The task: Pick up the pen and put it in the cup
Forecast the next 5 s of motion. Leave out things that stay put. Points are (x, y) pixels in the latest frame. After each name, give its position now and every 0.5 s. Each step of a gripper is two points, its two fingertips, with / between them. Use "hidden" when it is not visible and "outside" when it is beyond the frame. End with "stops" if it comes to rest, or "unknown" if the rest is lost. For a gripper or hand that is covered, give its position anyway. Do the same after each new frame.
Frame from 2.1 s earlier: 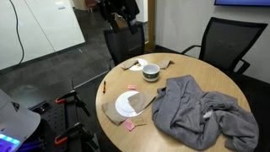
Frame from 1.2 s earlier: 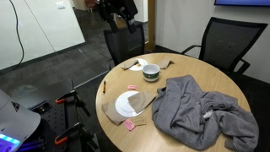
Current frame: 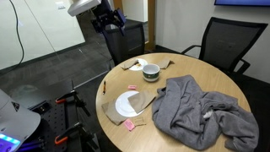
gripper: (124, 35)/(109, 39) (120, 42)/(105, 46) (115, 51)/(100, 53) (112, 58)/(98, 61) (110, 63)/(96, 65) (109, 67)/(96, 70) (108, 71)/(95, 74) (108, 73)/(95, 76) (108, 73)/(96, 77) (108, 74)/(95, 77) (109, 76)/(96, 79)

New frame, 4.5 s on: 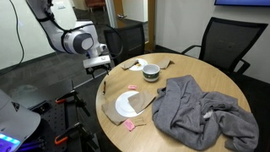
orange and black pen: (104, 87) (104, 87) (104, 87) (104, 87) (104, 87) (104, 87) (105, 85) (107, 78) (110, 69) (113, 59) (117, 52)
gripper: (108, 74)/(95, 77) (109, 76)/(96, 80) (110, 79)/(98, 82) (109, 81)/(99, 83) (109, 82)/(100, 84) (106, 84)/(104, 84) (106, 83)/(104, 83) (108, 75)/(107, 76) (112, 67)/(111, 67) (114, 58)/(112, 59) (119, 48)/(118, 48)

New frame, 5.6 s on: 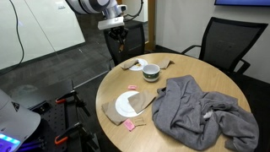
orange and black pen: (122, 47) (127, 49) (132, 48) (135, 48) (136, 48) (137, 48) (139, 49) (143, 50) (146, 52) (149, 56) (152, 63)
gripper: (124, 44)/(122, 44) (130, 46)/(129, 46) (135, 45)/(134, 45) (139, 43)/(138, 43) (141, 40)/(141, 40) (140, 43)/(140, 43) (142, 41)/(142, 41) (145, 45)/(146, 44) (148, 49)/(148, 49) (149, 54)/(150, 53) (152, 58)/(152, 57)

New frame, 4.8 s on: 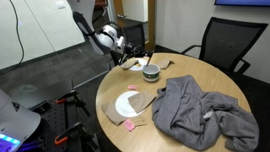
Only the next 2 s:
orange and black pen: (150, 58) (155, 70) (153, 72) stops
gripper: (151, 56)/(151, 55) (152, 61)/(153, 59) (150, 61)/(153, 56) (148, 49)/(151, 43) (142, 37)/(147, 31)

